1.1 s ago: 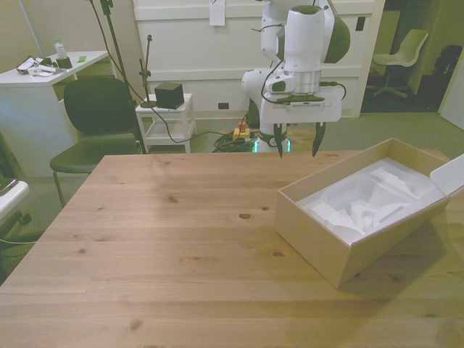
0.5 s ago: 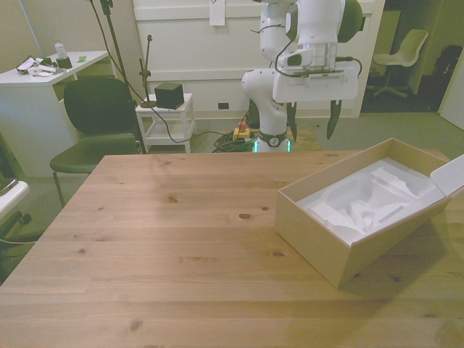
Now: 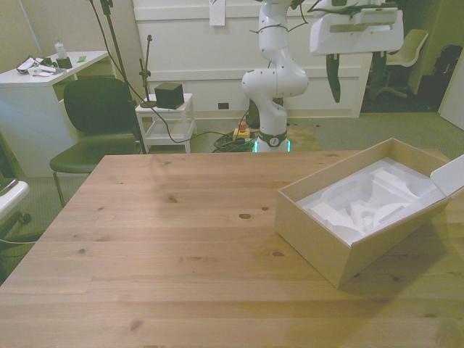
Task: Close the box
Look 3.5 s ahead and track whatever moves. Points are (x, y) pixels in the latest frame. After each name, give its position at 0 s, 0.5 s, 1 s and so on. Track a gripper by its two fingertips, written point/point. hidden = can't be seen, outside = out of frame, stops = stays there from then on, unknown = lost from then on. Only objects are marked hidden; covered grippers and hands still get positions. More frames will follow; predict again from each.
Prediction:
brown cardboard box with hinged lid: (364, 207) (364, 207) (364, 207) (364, 207) (364, 207) (365, 207) (377, 191) (365, 204)
robot gripper: (338, 102)/(373, 99) (396, 85)/(428, 83) (431, 74)/(461, 72) outside outside outside (434, 143)/(463, 138) (392, 89)/(436, 87)

